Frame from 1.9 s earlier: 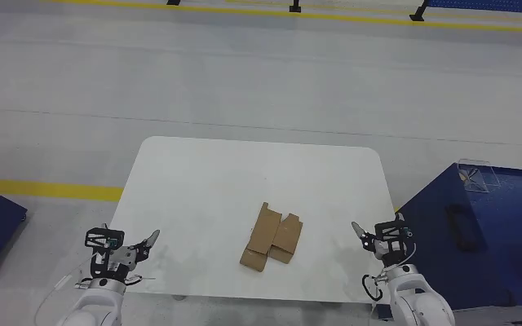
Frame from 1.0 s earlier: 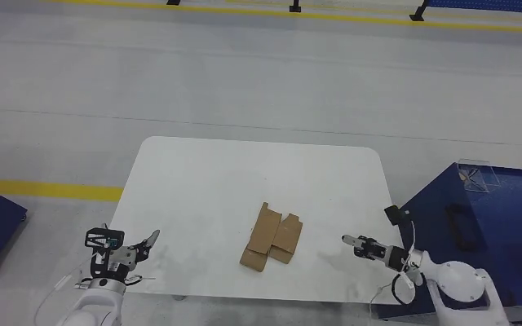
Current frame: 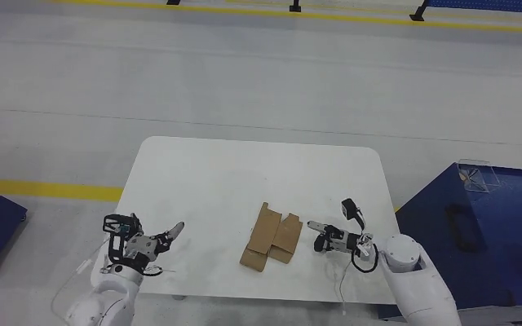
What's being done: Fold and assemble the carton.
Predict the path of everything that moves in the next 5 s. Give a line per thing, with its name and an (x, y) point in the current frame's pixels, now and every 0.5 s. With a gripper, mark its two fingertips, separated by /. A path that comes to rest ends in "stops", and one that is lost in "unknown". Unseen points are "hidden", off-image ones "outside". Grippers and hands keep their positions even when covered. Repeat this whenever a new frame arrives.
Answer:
brown cardboard carton: (272, 236) (272, 236) (272, 236) (272, 236) (272, 236) (272, 236) (271, 236) (269, 234) (274, 227) (281, 213) (284, 207)
robot's left gripper: (138, 215)/(184, 224) (202, 208)/(216, 197) (214, 209)/(221, 194) (238, 214)/(248, 200) (236, 212)/(244, 194) (234, 218)/(250, 201) (242, 222)/(259, 204) (247, 227)/(263, 208) (247, 223)/(259, 204) (230, 222)/(233, 196) (238, 223)/(242, 197)
robot's right gripper: (308, 222)/(314, 243) (301, 220)/(305, 240) (300, 219)/(305, 239) (296, 225)/(301, 244) (295, 224)/(301, 244) (295, 219)/(300, 243) (287, 225)/(295, 241) (282, 222)/(287, 237) (280, 224)/(280, 225) (301, 205)/(301, 205) (303, 210)/(302, 210)

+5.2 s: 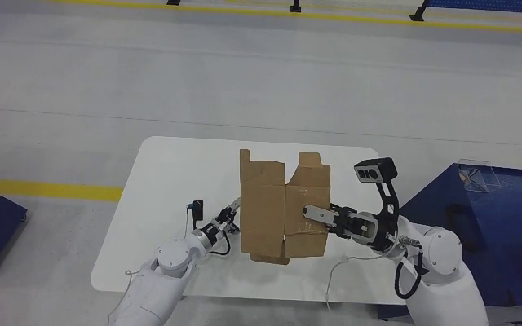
brown cardboard carton: (284, 208) (308, 202) (332, 195) (314, 179) (329, 185) (349, 198) (410, 168) (430, 157) (388, 176) (325, 236) (354, 250)
robot's right gripper: (303, 210)/(302, 210) (301, 216)/(300, 216) (367, 190)/(366, 191) (298, 196)/(299, 196) (347, 197)/(347, 198) (362, 195)/(361, 195) (379, 193)/(378, 193) (507, 205)/(507, 203) (428, 195)/(429, 194) (346, 245)/(346, 245) (371, 256)/(371, 256)

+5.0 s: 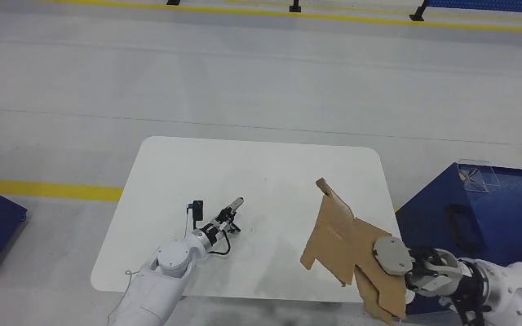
brown cardboard carton: (354, 250) (435, 186) (355, 188) (364, 184) (381, 183) (367, 188) (366, 180) (346, 193) (325, 206) (308, 216) (298, 221)
robot's left gripper: (238, 223)/(242, 197) (238, 223)/(242, 197) (238, 223)/(242, 197) (238, 223)/(242, 197) (238, 223)/(242, 197) (238, 223)/(242, 197) (238, 223)/(242, 197) (238, 223)/(242, 197) (237, 211)/(223, 177) (232, 199)/(209, 160) (263, 227)/(242, 178)
robot's right gripper: (371, 256)/(371, 256) (452, 213)/(452, 212) (375, 198)/(374, 198) (380, 190)/(379, 190) (412, 176)/(411, 176) (341, 208)/(341, 208) (378, 179)/(378, 179) (348, 204)/(348, 204) (341, 203)/(341, 203) (312, 227)/(312, 227) (304, 228)/(303, 228)

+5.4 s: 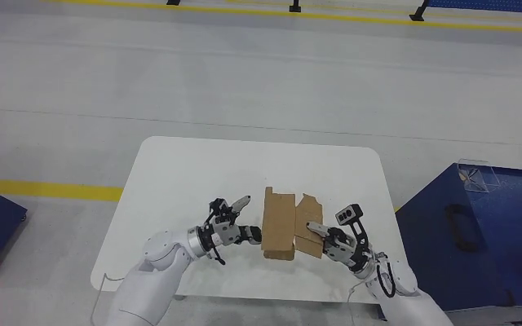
brown cardboard carton: (290, 225) (281, 231) (278, 228) (278, 199) (299, 205) (299, 208) (287, 206) (301, 240) (291, 255) (290, 264) (293, 267)
robot's left gripper: (265, 232)/(248, 195) (271, 225)/(269, 218) (268, 218)/(267, 217) (257, 189)/(257, 189) (283, 199)/(283, 198) (282, 198)/(282, 198) (259, 197)/(223, 182) (250, 194)/(203, 177) (275, 211)/(233, 186) (286, 234)/(263, 200) (286, 240)/(263, 205)
robot's right gripper: (306, 223)/(306, 223) (295, 229)/(294, 229) (303, 221)/(286, 240) (348, 223)/(319, 212) (319, 241)/(309, 214) (303, 225)/(302, 224) (304, 223)/(304, 223) (308, 249)/(308, 249) (311, 264)/(311, 264) (310, 270)/(310, 270) (310, 269)/(310, 269)

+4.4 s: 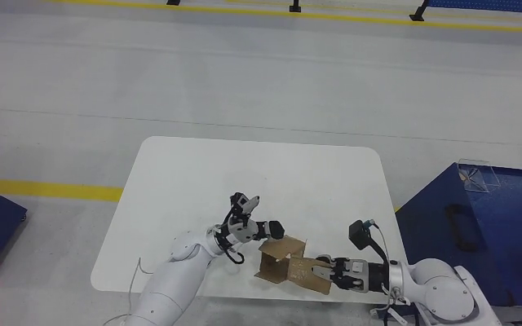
brown cardboard carton: (290, 263) (293, 267) (293, 267) (295, 255) (295, 246) (288, 253) (282, 261) (281, 262) (281, 262) (281, 257) (285, 232)
robot's left gripper: (285, 227)/(257, 196) (286, 240)/(263, 205) (286, 240)/(263, 205) (264, 226)/(251, 208) (236, 247)/(270, 248) (243, 253)/(278, 256) (262, 257)/(268, 257) (269, 255)/(270, 255) (271, 250)/(271, 250) (280, 252)/(280, 252) (290, 232)/(290, 232)
robot's right gripper: (310, 269)/(310, 269) (310, 269)/(310, 269) (310, 269)/(310, 269) (315, 250)/(315, 250) (309, 251)/(309, 251) (299, 264)/(299, 264) (297, 266)/(298, 265) (313, 245)/(318, 239) (348, 226)/(352, 219) (363, 208)/(368, 204) (385, 193)/(386, 194)

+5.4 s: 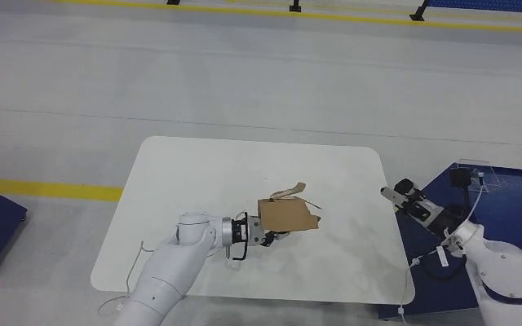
brown cardboard carton: (289, 211) (293, 210) (297, 208) (299, 210) (301, 213) (301, 215) (298, 210) (304, 214) (308, 220) stops
robot's left gripper: (292, 228)/(292, 227) (297, 221)/(297, 221) (303, 223)/(303, 222) (302, 225)/(302, 224) (305, 228)/(305, 227) (299, 221)/(299, 221) (299, 220)/(299, 219) (307, 227)/(307, 227) (313, 236)/(313, 236) (309, 234)/(309, 234) (310, 233)/(310, 233)
robot's right gripper: (382, 190)/(396, 186) (353, 207)/(383, 196) (326, 218)/(357, 205) (326, 217)/(356, 204) (324, 222)/(352, 208) (322, 226)/(349, 210) (320, 226)/(347, 209) (327, 213)/(357, 203) (323, 213)/(353, 204) (335, 204)/(362, 198) (322, 224)/(350, 211)

